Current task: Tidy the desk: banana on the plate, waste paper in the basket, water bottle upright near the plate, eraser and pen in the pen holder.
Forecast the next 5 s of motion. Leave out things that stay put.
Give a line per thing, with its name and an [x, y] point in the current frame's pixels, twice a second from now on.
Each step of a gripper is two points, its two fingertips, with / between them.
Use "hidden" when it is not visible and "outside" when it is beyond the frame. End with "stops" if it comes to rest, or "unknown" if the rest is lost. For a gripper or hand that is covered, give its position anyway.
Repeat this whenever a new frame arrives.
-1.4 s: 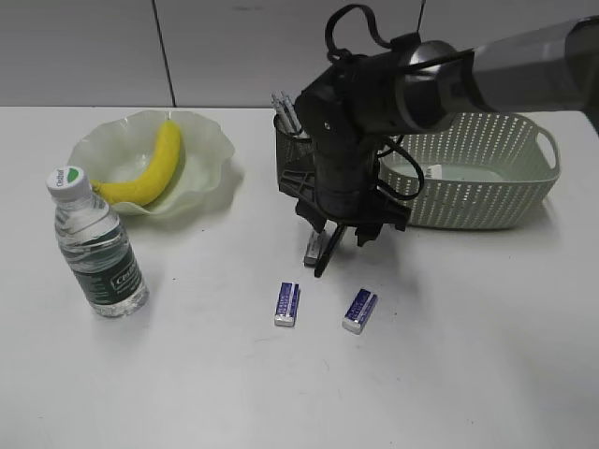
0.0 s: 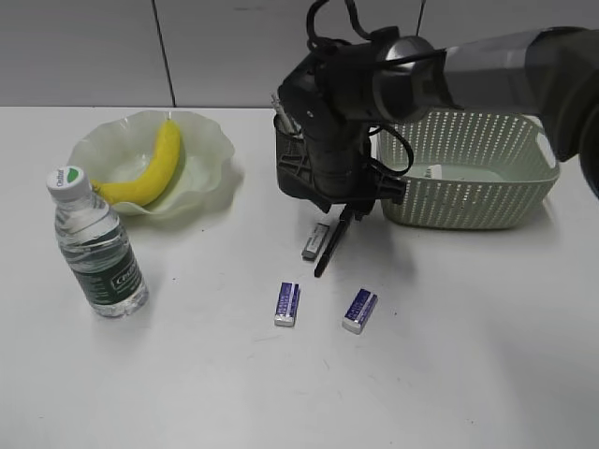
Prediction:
black pen: [334, 239] [334, 239] [334, 239] [333, 240] [336, 241] [336, 214] [322, 148] [309, 83] [318, 109] [315, 127] [314, 129]
robot's right gripper: [329, 207]/[358, 215] [328, 221]/[357, 229] [325, 225]/[355, 231] [327, 227]/[353, 232] [335, 231]/[342, 232] [341, 204]/[349, 205] [332, 103]/[341, 103] [304, 44]/[311, 43] [312, 65]/[319, 64] [293, 72]/[321, 69] [329, 63]/[362, 55]

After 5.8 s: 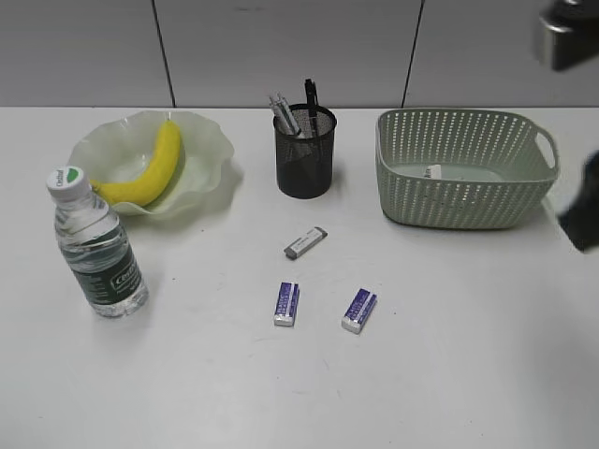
blue and white eraser: [286, 304] [286, 304] [286, 304] [286, 304] [286, 304] [288, 294] [298, 251] hidden hidden hidden hidden
robot's left gripper: outside outside outside [246, 246]/[273, 260] [269, 270]/[315, 285] [279, 300]/[296, 306] [304, 190]/[319, 192] [305, 82]/[318, 80] [310, 112]/[323, 111] [304, 60]/[325, 56] outside
robot's right gripper: [579, 229]/outside outside stops

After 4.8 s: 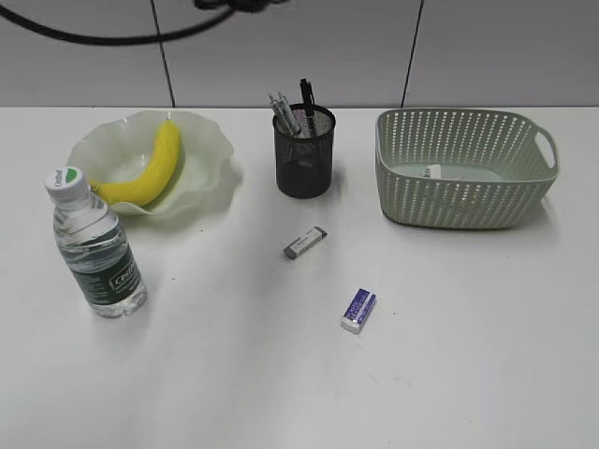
robot's right gripper: outside outside outside outside [355, 197]/[397, 195] [316, 264]/[361, 267] [317, 277]/[365, 282] [328, 300]/[375, 308] [342, 306]/[376, 311] [357, 267]/[358, 267] [356, 285]/[385, 287]

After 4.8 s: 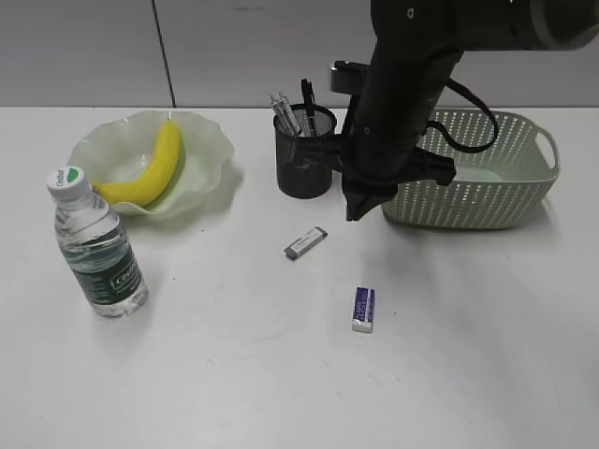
black pen: [313, 129] [313, 129] [314, 130] [316, 131] [317, 133] [320, 134] [323, 134] stops
robot's left gripper: outside outside outside outside outside outside outside outside outside outside [97, 187]/[119, 199]
robot's right gripper: [352, 215]/[353, 215] [330, 291]/[387, 297] [353, 308]/[385, 311] [326, 187]/[343, 191] [284, 109]/[299, 107] [287, 86]/[301, 84] [293, 106]/[316, 103] [347, 61]/[378, 57] [517, 140]/[543, 130] outside outside

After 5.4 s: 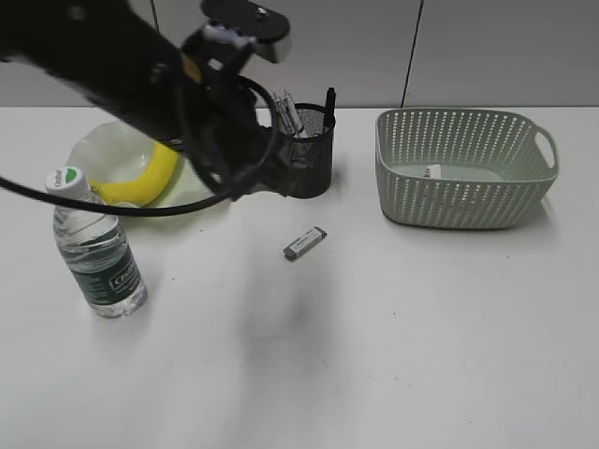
robot's left gripper: [265, 169]/[286, 183] [301, 212]/[324, 229] [301, 236]/[321, 254] [308, 238]/[316, 244] [325, 92]/[335, 98] [300, 97]/[312, 100] [280, 52]/[310, 62] outside outside outside outside

